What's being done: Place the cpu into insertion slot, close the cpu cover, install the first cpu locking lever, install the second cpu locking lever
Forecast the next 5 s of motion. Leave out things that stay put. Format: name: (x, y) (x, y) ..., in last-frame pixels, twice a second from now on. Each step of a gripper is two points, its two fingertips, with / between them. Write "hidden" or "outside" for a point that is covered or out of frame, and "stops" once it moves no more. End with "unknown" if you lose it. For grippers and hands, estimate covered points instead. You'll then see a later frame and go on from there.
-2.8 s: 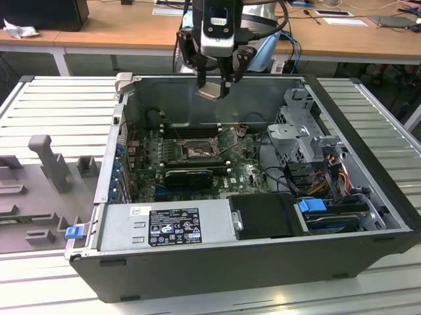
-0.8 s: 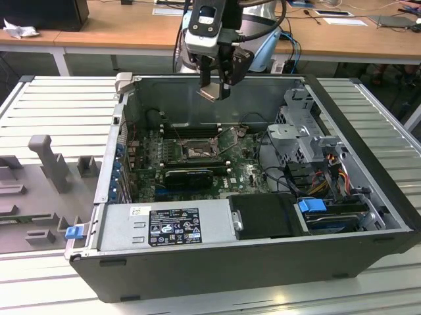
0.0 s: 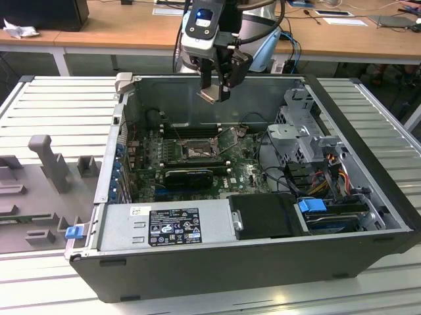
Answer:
gripper: (222, 108)/(207, 97) (222, 109)/(207, 98) (222, 110)/(208, 98) (222, 110)/(209, 98) (222, 111)/(210, 98) (221, 112)/(211, 98) (221, 112)/(212, 98) (220, 113)/(213, 99) stops

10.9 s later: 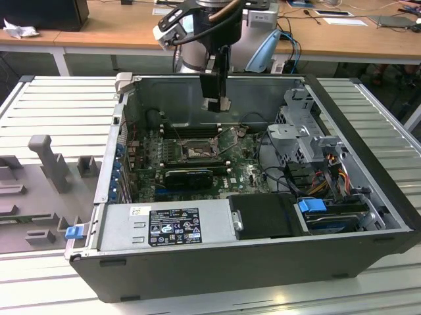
square silver CPU chip: (216, 102) (216, 103) (216, 103) (216, 103) (216, 103) (216, 104) (216, 104) (215, 105) (213, 107) (211, 111) (210, 115)
gripper: (215, 120)/(219, 106) (215, 120)/(219, 106) (216, 120)/(218, 106) (216, 120)/(218, 106) (216, 121)/(217, 106) (216, 121)/(217, 107) (215, 122)/(216, 107) (214, 123)/(215, 108) (213, 124)/(214, 109) (210, 127)/(211, 113) (210, 131)/(210, 117)

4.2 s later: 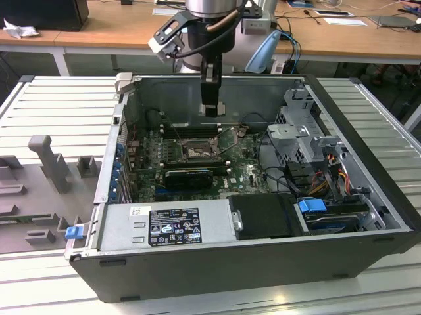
square silver CPU chip: (212, 108) (211, 113) (209, 117) (207, 121) (206, 126) (205, 130) (204, 133) (203, 135) (203, 136) stops
gripper: (212, 125)/(213, 110) (210, 129)/(211, 114) (210, 133)/(209, 119) (208, 136)/(206, 122) (206, 141)/(205, 127) (206, 145)/(205, 131) (205, 148)/(203, 134) (204, 151)/(202, 137) stops

